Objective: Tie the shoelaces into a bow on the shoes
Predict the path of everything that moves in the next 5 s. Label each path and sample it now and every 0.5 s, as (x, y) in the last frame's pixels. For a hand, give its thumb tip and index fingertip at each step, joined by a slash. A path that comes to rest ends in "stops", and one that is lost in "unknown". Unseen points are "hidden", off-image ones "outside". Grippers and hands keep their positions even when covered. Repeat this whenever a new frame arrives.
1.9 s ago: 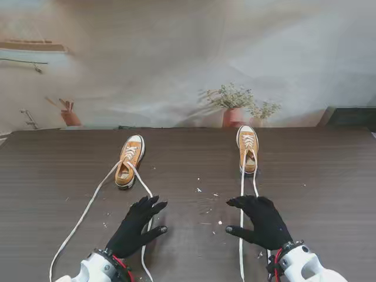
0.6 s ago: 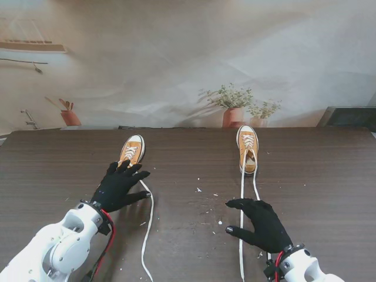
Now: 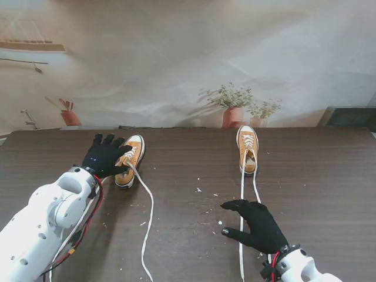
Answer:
orange canvas sneaker: (130, 162) (130, 162) (130, 162) (132, 162) (134, 167) (143, 178) (166, 189) (178, 198) (179, 202) (173, 196) (169, 192)
white shoelace: (116, 207) (116, 207) (116, 207) (117, 207) (119, 209) (125, 213) (138, 218) (147, 222) (150, 224) (149, 222) (149, 220)
left hand: (129, 169)/(132, 147) (125, 167)/(130, 147) (128, 170)/(136, 153) (131, 171)/(140, 154) (133, 175)/(143, 157) (141, 185)/(153, 165) (162, 198)/(176, 177) (173, 209)/(190, 186) (175, 214)/(192, 191) (172, 209)/(186, 187) (169, 205)/(183, 183)
right hand: (222, 231)/(220, 206) (224, 230)/(223, 204) (225, 228)/(224, 205) (225, 229)/(223, 211) (226, 229)/(224, 215) (227, 229)/(225, 216) (227, 229)/(225, 216) (227, 229)/(225, 216) (225, 230)/(224, 217) stops

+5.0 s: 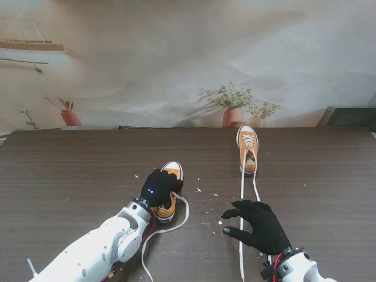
left hand: (169, 205)/(183, 183) (171, 207)/(182, 185) (171, 206)/(176, 185) (157, 217)/(159, 197) (143, 229)/(141, 209) (134, 225)/(131, 208) (132, 222)/(128, 206) (131, 220)/(127, 205) (132, 220)/(129, 205) (134, 220)/(131, 205) (136, 221)/(133, 206)
right hand: (223, 230)/(222, 217) (224, 229)/(222, 215) (222, 229)/(221, 215) (212, 231)/(212, 214) (202, 232)/(203, 213) (192, 224)/(193, 204) (185, 211)/(185, 195) (180, 204)/(180, 192) (176, 200)/(178, 194) (173, 193)/(176, 190) (171, 191)/(175, 187)

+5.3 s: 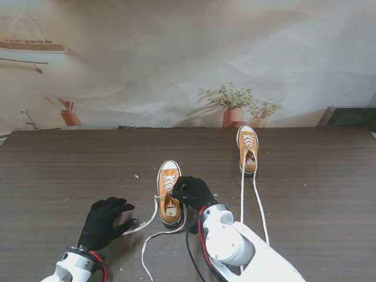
white shoelace: (149, 219) (150, 218) (150, 218) (152, 217) (155, 216) stops
left hand: (137, 221)/(135, 207) (137, 221)/(135, 207) (138, 221)/(135, 207) (137, 221)/(135, 207) (136, 221)/(133, 206) (140, 216)/(135, 200) (147, 208)/(141, 191) (153, 202)/(155, 186) (156, 198)/(159, 189) (153, 195)/(156, 188) (151, 193)/(151, 186)
right hand: (170, 193)/(174, 188) (170, 190)/(174, 186) (170, 188)/(174, 185) (172, 191)/(176, 188) (176, 197)/(180, 193) (177, 200)/(181, 196) (175, 199)/(180, 196) (177, 199)/(182, 196) (178, 200)/(182, 197) (177, 202)/(182, 199) (176, 204)/(181, 200)

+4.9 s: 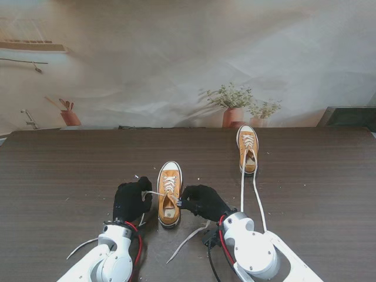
left hand: (150, 193)/(150, 186) (154, 190)/(152, 184) (153, 185)/(149, 180) (152, 185)/(148, 181) (151, 186)/(150, 182) (154, 185)/(153, 185) (156, 189)/(155, 186) (157, 194)/(158, 186) (159, 194)/(159, 186) (160, 187)/(155, 185) (163, 184)/(159, 185)
right hand: (177, 203)/(181, 200) (175, 205)/(180, 201) (174, 206)/(179, 203) (172, 207)/(177, 203) (171, 207)/(176, 204) (171, 208)/(176, 205) (171, 209)/(175, 205) (171, 209)/(175, 205) (171, 210)/(175, 206) (170, 211)/(175, 207) (170, 213)/(175, 208)

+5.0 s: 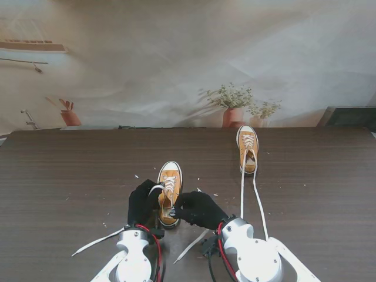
white shoelace: (160, 212) (161, 210) (168, 202) (173, 200) (174, 199) (173, 199) (171, 198) (170, 195) (168, 193) stops
left hand: (163, 184)/(159, 185) (152, 187)/(147, 186) (150, 191)/(153, 179) (164, 197)/(170, 178) (176, 195)/(179, 178) (177, 191)/(179, 178) (172, 186)/(175, 178) (169, 186)/(171, 179) (171, 188)/(168, 180) (168, 191)/(165, 184) (159, 194)/(156, 189)
right hand: (170, 213)/(175, 208) (182, 204)/(186, 199) (195, 186)/(195, 182) (185, 184)/(184, 179) (177, 186)/(175, 180) (172, 192)/(172, 183) (175, 200)/(173, 194) (185, 195)/(180, 187) (186, 191)/(174, 172) (184, 193)/(171, 165) (184, 193)/(174, 162)

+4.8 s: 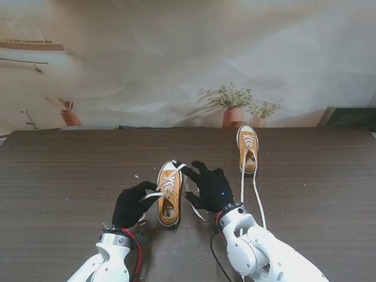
white shoelace: (166, 193) (165, 192) (165, 192) (163, 191) (161, 190) (161, 190) (161, 189) (160, 188) (160, 181) (164, 175) (166, 173)
left hand: (162, 194)/(158, 188) (154, 195)/(152, 190) (146, 196)/(145, 191) (142, 193)/(141, 189) (141, 191)/(140, 186) (141, 189)/(140, 184) (141, 188)/(141, 183) (142, 181)/(141, 177) (148, 159)/(147, 156) (168, 140)/(167, 136) (180, 135)/(179, 130)
right hand: (184, 194)/(173, 162) (183, 192)/(177, 163) (182, 189)/(181, 163) (181, 181)/(181, 161) (178, 178)/(177, 164) (178, 172)/(177, 165) (177, 168)/(177, 165) (176, 168)/(176, 165) (170, 169)/(167, 167) (168, 173)/(163, 168) (162, 177)/(154, 166)

